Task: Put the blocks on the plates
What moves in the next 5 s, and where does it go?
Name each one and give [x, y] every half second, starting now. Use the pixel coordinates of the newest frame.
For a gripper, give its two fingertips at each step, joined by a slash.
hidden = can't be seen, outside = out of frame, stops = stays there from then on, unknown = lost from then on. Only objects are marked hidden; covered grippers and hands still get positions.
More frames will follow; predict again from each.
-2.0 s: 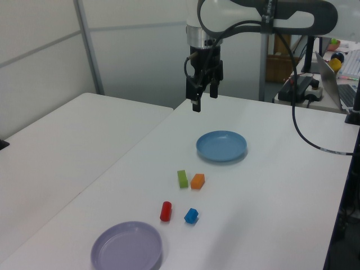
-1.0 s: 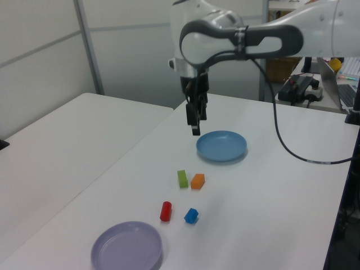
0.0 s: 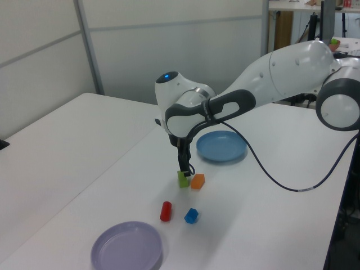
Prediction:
green rectangular block: [183, 179] [183, 179] [183, 179] [182, 158] [201, 137] [210, 136] [210, 143] stops
gripper: [188, 158]/[188, 175] [188, 168]/[188, 185] [186, 173]/[187, 185] [189, 157]/[183, 167] [208, 137]/[198, 144] [217, 135]/[207, 141] [220, 138]/[207, 148] [212, 145]/[199, 156] [203, 169]/[192, 183] [202, 173]/[194, 185] [204, 173]/[195, 186]

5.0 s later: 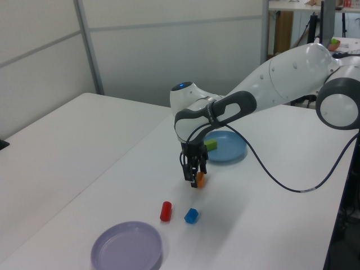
orange block: [199, 180] [197, 178] [206, 156] [216, 150] stops
red cylinder block: [166, 211] [166, 211] [166, 211] [166, 211] [166, 211] [166, 211] [165, 211] [161, 211] [152, 213] [149, 215] [155, 212]
gripper: [204, 173]/[195, 186] [202, 176]/[197, 184] [218, 139]/[212, 146] [222, 148]/[216, 155] [221, 146]/[213, 155] [204, 145]/[195, 158] [175, 179]/[171, 195] [170, 197]/[167, 216] [168, 193]/[164, 213] [166, 201]/[156, 217] [157, 203]/[143, 213]

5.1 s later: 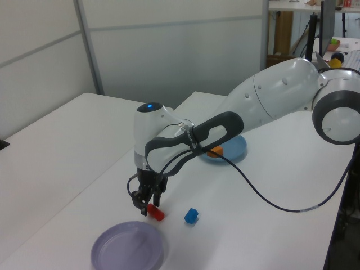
red cylinder block: [156, 212] [159, 210] [151, 206] [132, 237] [133, 248] [136, 245] [139, 240] [141, 237] stops
blue prism block: [191, 216] [191, 216] [191, 216] [191, 216] [191, 216] [191, 216] [191, 216] [191, 216] [191, 215] [180, 208] [153, 216]
gripper: [156, 205]/[144, 214] [163, 208]/[153, 216] [152, 205]/[146, 210] [132, 234]/[125, 242] [133, 241]/[124, 253] [144, 220]/[128, 243] [178, 199]/[162, 219] [195, 200]/[182, 220] [197, 208]/[188, 223] [186, 199]/[181, 207] [152, 215]/[146, 224]

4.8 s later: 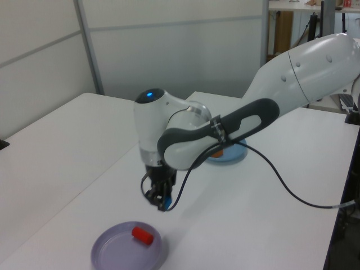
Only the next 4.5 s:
blue prism block: [165, 202] [137, 233] [133, 245] stops
gripper: [169, 199]/[163, 208] [135, 231]/[128, 241] [136, 237]/[126, 252] [147, 211]/[131, 232] [188, 149]/[170, 167] [220, 116]/[201, 131] [220, 107]/[201, 120] [208, 116]/[190, 129] [206, 113]/[188, 125] [205, 113]/[187, 125]

